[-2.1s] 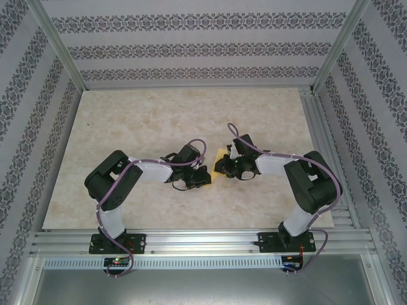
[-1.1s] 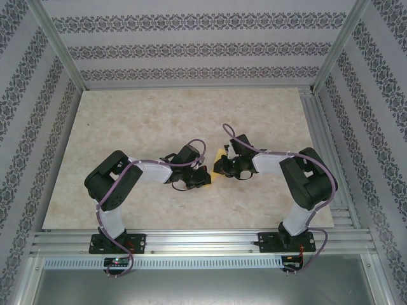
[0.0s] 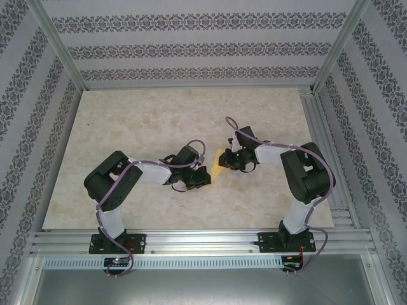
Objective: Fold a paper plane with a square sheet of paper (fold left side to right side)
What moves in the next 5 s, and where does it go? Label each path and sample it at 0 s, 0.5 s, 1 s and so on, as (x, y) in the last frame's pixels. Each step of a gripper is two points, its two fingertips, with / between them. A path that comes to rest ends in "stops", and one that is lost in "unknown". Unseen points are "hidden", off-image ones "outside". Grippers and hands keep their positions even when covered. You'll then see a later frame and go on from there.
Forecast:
robot's left gripper: (210, 184)/(210, 184) (210, 184)/(210, 184) (209, 183)/(209, 183) (209, 184)/(209, 183) (209, 184)/(209, 184) (209, 184)/(209, 184) (204, 188)/(204, 188) (194, 190)/(194, 189) (181, 173)/(184, 172) (176, 176)/(180, 175) (175, 174)/(178, 174)
robot's right gripper: (219, 164)/(222, 165) (224, 158)/(227, 159) (231, 151)/(234, 153) (241, 145)/(245, 147) (220, 154)/(223, 155) (217, 161)/(221, 162) (217, 161)/(220, 162) (222, 152)/(230, 154) (214, 159)/(230, 161) (220, 163)/(225, 164) (222, 154)/(222, 154)

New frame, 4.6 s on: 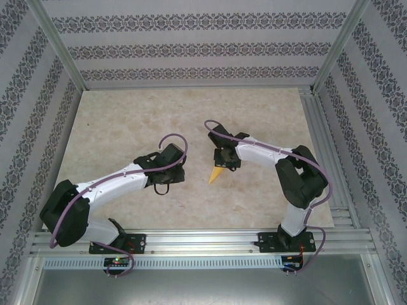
yellow folded paper plane: (221, 162) (222, 167) (223, 170) (223, 170) (223, 171) (224, 171) (225, 171) (227, 171) (234, 170) stops
robot's right gripper: (222, 164)/(225, 164) (221, 153)/(221, 153) (230, 169)/(235, 170) (225, 169)/(233, 169) (220, 181)/(229, 179) (218, 179)/(226, 176) (221, 180)/(228, 178) (225, 179)/(230, 177) (234, 175)/(234, 175) (234, 175)/(236, 174) (233, 177)/(237, 177)

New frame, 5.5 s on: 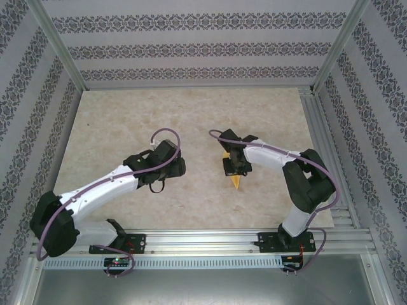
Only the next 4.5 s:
yellow folded paper plane: (233, 166) (233, 140) (233, 124) stops
robot's left gripper: (164, 169)/(180, 167) (142, 166)/(166, 161) (138, 168)/(162, 163) (138, 169)/(162, 164) (138, 169)/(162, 164) (136, 168)/(161, 163) (109, 152)/(134, 142) (98, 157)/(121, 148) (108, 147)/(132, 144) (121, 144)/(144, 144)
robot's right gripper: (233, 173)/(234, 173) (233, 138)/(234, 138) (233, 132)/(234, 132) (232, 132)/(235, 132) (231, 133)/(236, 132) (234, 122)/(241, 122) (260, 129)/(274, 130) (277, 145)/(300, 151) (272, 135)/(295, 138) (270, 133)/(292, 135)

